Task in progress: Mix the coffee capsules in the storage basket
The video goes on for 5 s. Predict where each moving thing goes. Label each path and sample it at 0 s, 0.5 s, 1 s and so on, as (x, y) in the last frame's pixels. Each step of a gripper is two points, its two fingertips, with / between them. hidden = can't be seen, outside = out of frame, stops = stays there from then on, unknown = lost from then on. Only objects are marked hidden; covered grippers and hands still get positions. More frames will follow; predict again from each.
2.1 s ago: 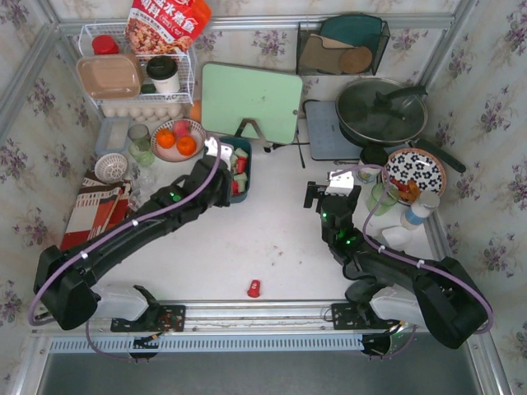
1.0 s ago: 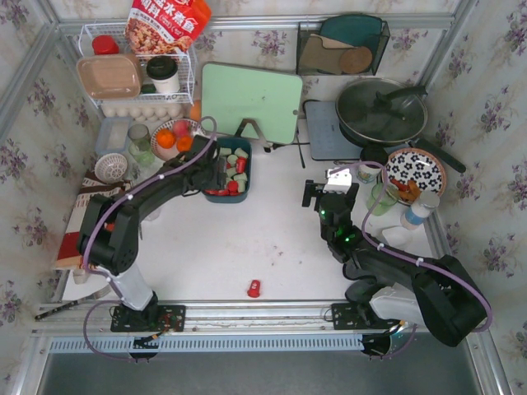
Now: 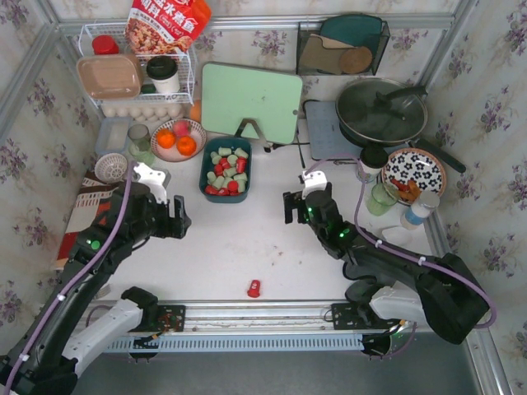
red coffee capsule: (254, 288) (254, 288) (254, 288) (249, 285) (246, 283) (246, 282) (234, 215) (222, 151) (215, 157) (212, 160) (212, 160)
robot's right gripper: (286, 203)/(312, 196) (257, 253)/(269, 227) (254, 290)/(255, 260) (256, 299)/(255, 270) (248, 292)/(247, 273) (248, 285)/(248, 280) (235, 219)/(237, 211) (222, 150)/(227, 144) (216, 151)/(225, 143) (220, 151)/(239, 137) (253, 153)/(279, 138)

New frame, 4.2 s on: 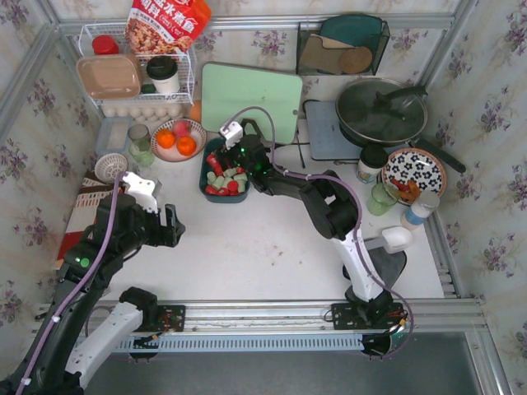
robot's left gripper: (161, 222)/(185, 227) (161, 221)/(184, 226) (162, 218)/(185, 221) (162, 219)/(186, 220) (160, 219)/(187, 218) (159, 218)/(187, 216) (160, 218)/(186, 213) (161, 218)/(186, 213) (153, 214)/(180, 209) (147, 210)/(174, 205) (147, 218)/(176, 219)
robot's right gripper: (215, 154)/(230, 141) (232, 152)/(254, 137) (274, 156)/(303, 146) (339, 163)/(371, 170) (354, 189)/(383, 200) (347, 181)/(375, 189) (352, 187)/(381, 195) (352, 184)/(381, 190) (343, 180)/(372, 182) stops

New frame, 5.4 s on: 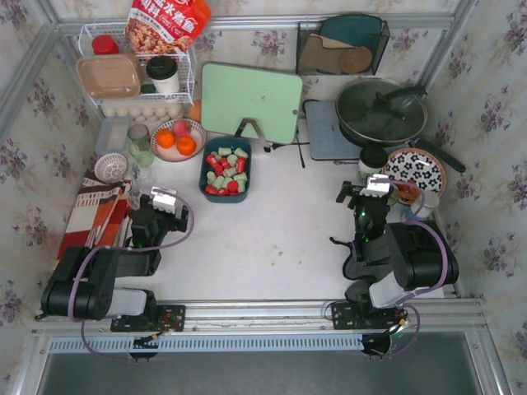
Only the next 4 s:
robot's left gripper: (160, 203)/(186, 211) (146, 187)/(173, 187) (147, 194)/(174, 194) stops

